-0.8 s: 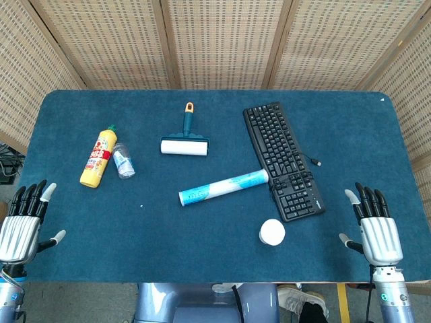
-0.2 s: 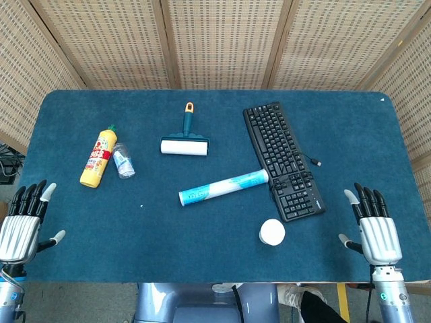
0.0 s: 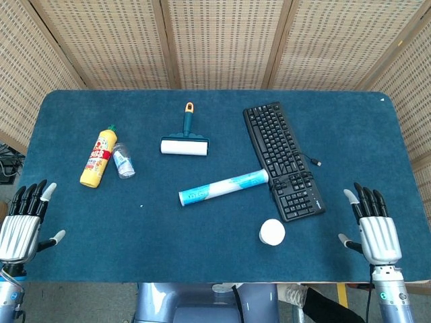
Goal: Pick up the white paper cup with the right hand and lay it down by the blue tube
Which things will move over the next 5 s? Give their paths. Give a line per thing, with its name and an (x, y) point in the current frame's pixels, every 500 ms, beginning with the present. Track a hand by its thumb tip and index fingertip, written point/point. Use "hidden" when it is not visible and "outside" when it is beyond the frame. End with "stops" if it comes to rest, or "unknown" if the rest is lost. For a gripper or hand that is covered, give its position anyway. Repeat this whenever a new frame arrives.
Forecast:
white paper cup: (271, 233) (271, 233) (271, 233) (271, 233) (271, 233) (271, 233) (262, 226) (246, 217) (230, 213) (220, 211) (230, 205)
right robot hand: (339, 235)/(345, 190) (316, 247)/(311, 208) (296, 252)/(284, 216) (284, 252)/(271, 217) (278, 250)/(264, 216) (275, 247)/(265, 217) (266, 239)/(258, 212) (249, 229)/(242, 203) (231, 224)/(226, 199) (221, 222)/(218, 196) (235, 215)/(238, 186)

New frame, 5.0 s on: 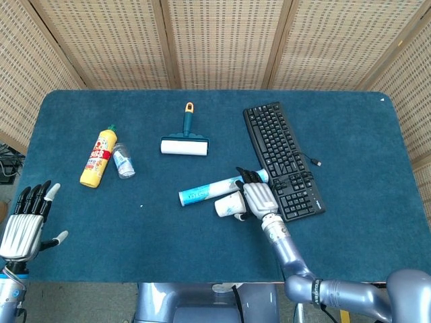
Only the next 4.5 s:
white paper cup: (230, 205) (232, 205) (232, 205) (232, 205) (232, 205) (234, 205) (229, 204) (228, 204) (235, 206) (242, 208)
right robot hand: (235, 215)/(238, 186) (234, 222)/(230, 193) (231, 225)/(222, 197) (227, 222)/(217, 197) (227, 220)/(217, 196) (230, 219)/(220, 195) (223, 216)/(223, 190) (220, 214)/(227, 188) (229, 215)/(236, 188) (241, 217)/(248, 186)

